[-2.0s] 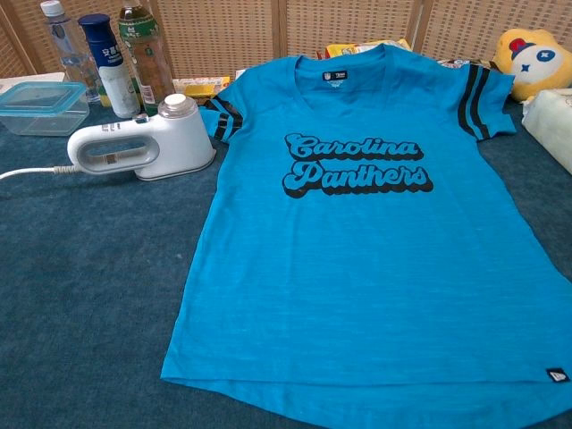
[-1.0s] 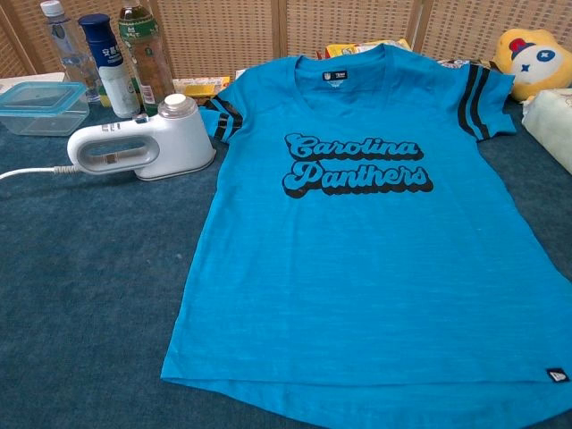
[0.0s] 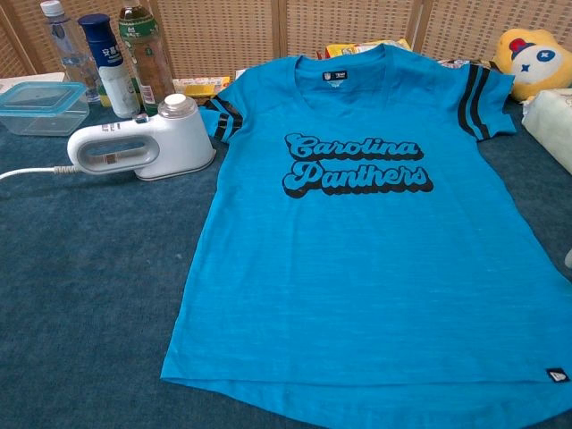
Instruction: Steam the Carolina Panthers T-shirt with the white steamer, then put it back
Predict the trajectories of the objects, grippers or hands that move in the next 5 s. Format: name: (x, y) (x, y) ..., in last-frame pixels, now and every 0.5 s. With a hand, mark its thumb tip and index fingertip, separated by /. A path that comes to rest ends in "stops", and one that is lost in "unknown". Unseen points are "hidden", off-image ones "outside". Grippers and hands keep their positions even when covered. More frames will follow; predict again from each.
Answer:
right robot hand: (570, 313)/(567, 264) (570, 318)/(562, 271) (570, 322)/(554, 275) (570, 324)/(538, 278) (569, 324)/(517, 277) (552, 310)/(518, 284) (554, 304)/(528, 291) (558, 304)/(543, 301) (557, 300)/(541, 297) (559, 287)/(543, 286) (557, 286)/(540, 284)

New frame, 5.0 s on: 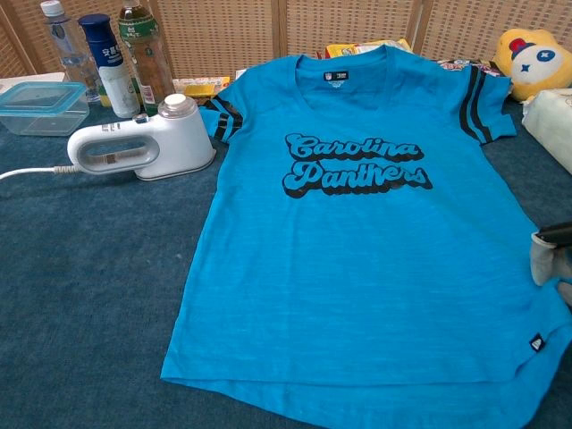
white handheld steamer: (149, 143) (149, 143) (149, 143) (149, 143) (149, 143) (150, 140) (149, 139) (145, 138) (136, 132) (137, 112) (172, 137)
left robot hand: outside outside (0, 134)/(9, 80) (74, 144)/(88, 91) (105, 147)/(112, 99) (109, 144)/(113, 98) (115, 146)/(120, 105) (116, 142)/(124, 112) (109, 135)/(118, 110) (111, 117)/(121, 90) (137, 138)/(163, 105)
right robot hand: (557, 286)/(540, 284) (559, 279)/(542, 278) (556, 270)/(539, 270) (566, 260)/(548, 260) (570, 254)/(555, 254) (570, 251)/(555, 251) (570, 247)/(562, 247) (570, 243)/(570, 242) (570, 239)/(567, 238) (570, 236)/(560, 236) (570, 242)/(553, 242)

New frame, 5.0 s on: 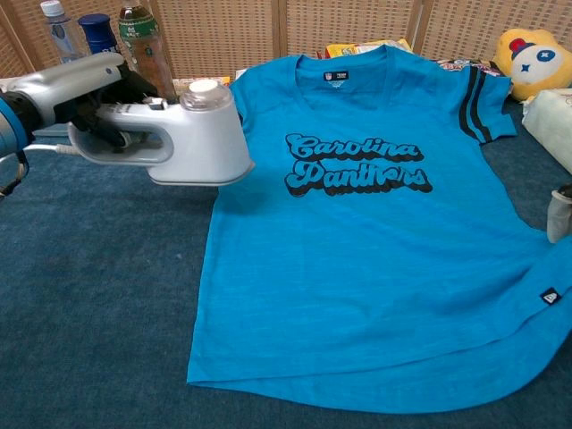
white handheld steamer: (172, 137) (255, 201) (299, 223) (306, 219) (253, 190) (277, 207) (299, 226) (282, 225) (275, 220) (324, 258) (323, 269)
left robot hand: (137, 138)/(163, 105) (217, 193)/(239, 164) (260, 210)/(285, 180) (266, 209)/(289, 181) (216, 176)/(240, 149) (241, 191)/(263, 167) (258, 211)/(286, 185) (241, 210)/(267, 184) (233, 204)/(259, 179) (273, 238)/(306, 214) (271, 249)/(305, 225)

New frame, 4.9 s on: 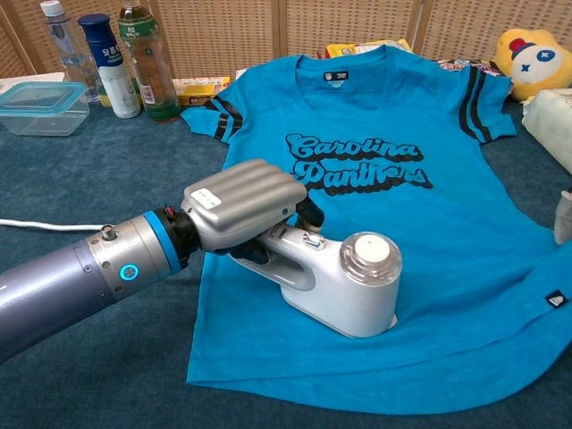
white handheld steamer: (329, 274) (298, 248) (273, 210) (276, 188) (288, 182) (296, 181) (305, 182) (317, 186) (288, 176) (276, 171) (304, 185)
left robot hand: (275, 255)/(311, 231) (251, 226)/(280, 202) (232, 193)/(256, 169) (240, 171)/(258, 147) (252, 167)/(271, 144) (263, 171)/(282, 147) (278, 176)/(298, 152) (289, 178)/(309, 156) (261, 164)/(279, 142) (249, 157)/(266, 135) (275, 174)/(295, 151)
right robot hand: (570, 244)/(559, 244) (570, 245)/(554, 245) (570, 245)/(554, 245) (570, 244)/(563, 244) (570, 247)/(564, 247) (570, 250)/(562, 250) (570, 251)/(561, 251) (570, 250)/(562, 250) (570, 251)/(560, 251) (570, 254)/(557, 254) (570, 256)/(556, 256)

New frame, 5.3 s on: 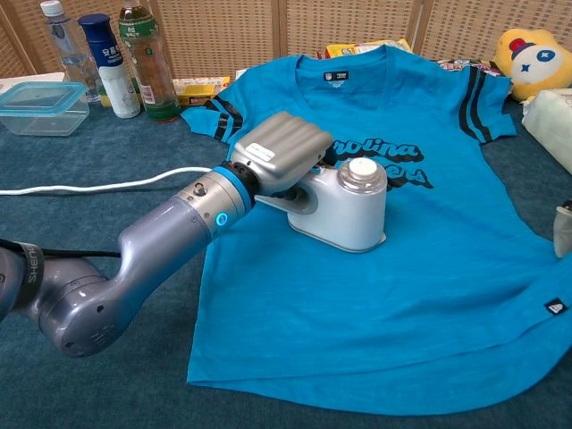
white handheld steamer: (331, 202) (328, 239) (268, 232) (197, 186) (152, 151) (149, 140) (164, 147) (169, 155) stops
left robot hand: (299, 194)/(323, 169) (295, 223)/(326, 200) (241, 205)/(269, 185) (175, 161)/(196, 139) (130, 132)/(149, 110) (129, 124)/(144, 103) (143, 137)/(156, 115) (148, 151)/(167, 122) (144, 152)/(170, 107) (138, 147)/(162, 87) (129, 141)/(153, 70)
right robot hand: (570, 257)/(559, 257) (570, 259)/(554, 260) (566, 261)/(547, 262) (557, 262)/(538, 262) (544, 261)/(528, 261) (539, 259)/(523, 259) (538, 258)/(522, 259) (535, 260)/(520, 260) (532, 262)/(518, 261) (529, 263)/(516, 261) (537, 282)/(506, 255)

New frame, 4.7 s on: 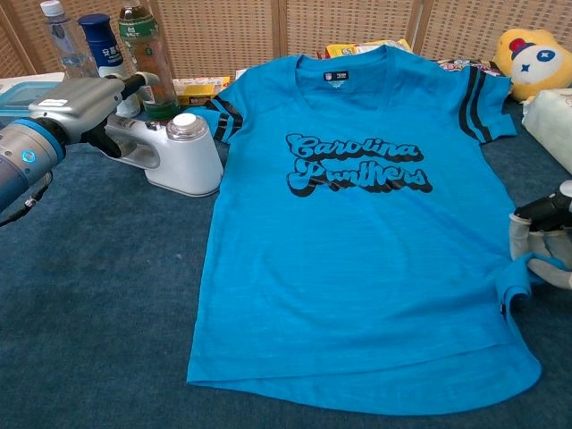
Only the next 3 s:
left robot hand: (135, 146)/(159, 81) (125, 138)/(149, 62) (90, 116)/(109, 24) outside outside outside outside
right robot hand: (528, 263)/(516, 260) (542, 294)/(499, 252) (567, 271)/(512, 215) outside outside outside outside

